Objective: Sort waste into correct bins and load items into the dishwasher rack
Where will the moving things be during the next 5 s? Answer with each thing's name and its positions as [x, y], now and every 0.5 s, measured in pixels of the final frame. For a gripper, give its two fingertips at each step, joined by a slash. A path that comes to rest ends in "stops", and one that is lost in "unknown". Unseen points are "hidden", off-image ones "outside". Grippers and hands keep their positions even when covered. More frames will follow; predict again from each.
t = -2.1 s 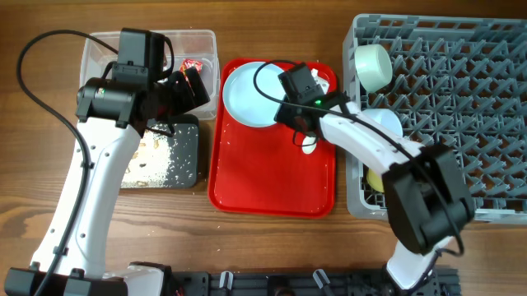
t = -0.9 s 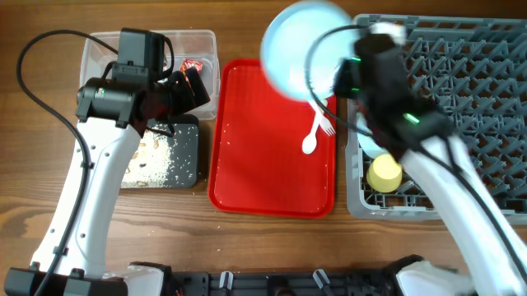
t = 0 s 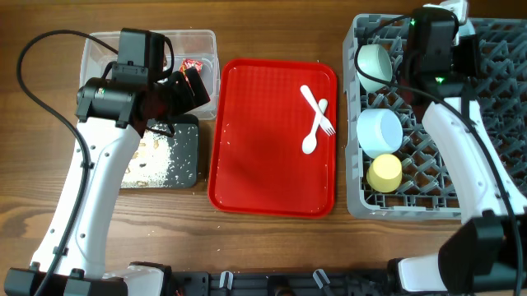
light blue plate: [445, 52] [430, 63] [427, 70] stops
white plastic spoon: [315, 127] [315, 127] [315, 127] [315, 127] [314, 130] [313, 134] [313, 138] [313, 143] [350, 139] [420, 139] [443, 159]
robot's right gripper: [476, 47]/[476, 47] [424, 58]/[469, 46] [367, 68]/[412, 68] [293, 111]/[329, 118] [301, 132]/[318, 138] [310, 137]/[316, 139] [309, 140]/[310, 140] [309, 141]/[310, 141] [337, 136]/[338, 136] [425, 136]/[426, 138] [459, 145]/[462, 153]

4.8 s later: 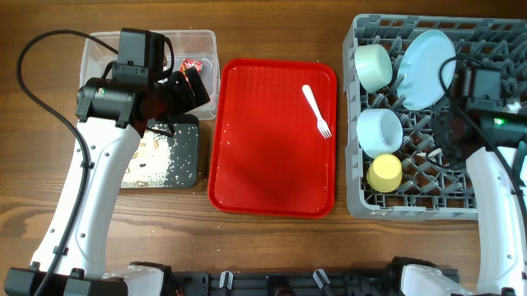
white plastic spoon: [449, 147] [433, 178] hidden hidden [433, 174] [433, 174] hidden [433, 174] stops
white plastic fork: [317, 112] [317, 112] [317, 112] [317, 112] [316, 112] [309, 115] [309, 111] [418, 113] [455, 169] [434, 185] hidden
robot's right gripper: [456, 142]/[457, 143] [447, 132]/[463, 160] [368, 87]/[402, 94] [306, 108]/[336, 106] [302, 118]/[326, 114] [309, 118]/[311, 118] [307, 120]/[309, 120] [420, 120]/[423, 122] [459, 165]/[460, 167] [459, 150]/[460, 180] [426, 128]/[468, 151]

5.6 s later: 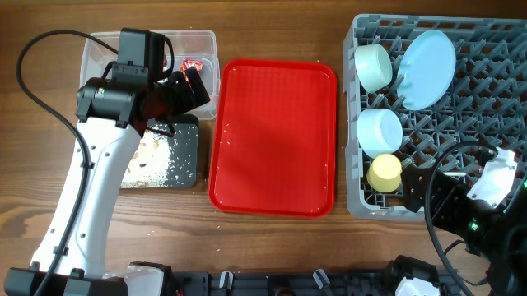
robot's left gripper: [161, 108]/[202, 90] [161, 108]/[202, 90] [161, 108]/[202, 90] [161, 108]/[202, 90] [161, 108]/[202, 90] [161, 108]/[202, 90] [130, 99]/[175, 80] [132, 112]/[179, 115] [144, 144]/[187, 149] [151, 155]/[190, 158] [152, 156]/[191, 159]
robot's right gripper: [404, 171]/[446, 189] [390, 134]/[440, 126] [366, 153]/[409, 146] [364, 153]/[403, 150] [357, 157]/[399, 149] stops

